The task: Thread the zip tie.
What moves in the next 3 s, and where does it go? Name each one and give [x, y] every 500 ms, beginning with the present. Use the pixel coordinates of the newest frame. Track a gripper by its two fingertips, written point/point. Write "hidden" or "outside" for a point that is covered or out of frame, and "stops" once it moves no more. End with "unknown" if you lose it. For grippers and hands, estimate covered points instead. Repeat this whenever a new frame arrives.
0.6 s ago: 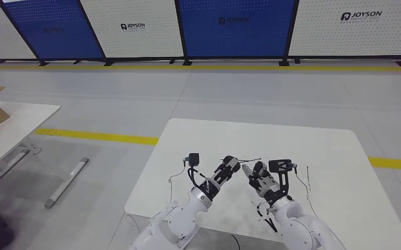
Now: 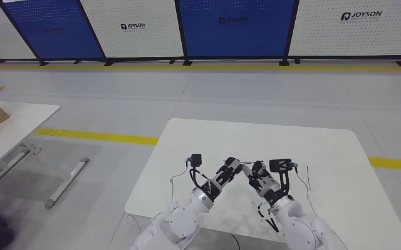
black zip tie: [241, 162] [242, 162] [240, 162] [238, 163] [230, 159] [218, 151] [211, 147]
robot's left gripper: [239, 159]/[239, 159] [240, 160]/[240, 160] [239, 158]/[239, 158] [239, 159]/[240, 159] [238, 158]/[238, 158] [224, 150]/[224, 150] [207, 141]/[207, 141]
robot's right gripper: [241, 166]/[254, 165] [244, 164]/[248, 164] [246, 165]/[246, 165] [244, 168]/[244, 168] [245, 168]/[246, 168] [279, 162]/[293, 166] [336, 161]/[332, 171]

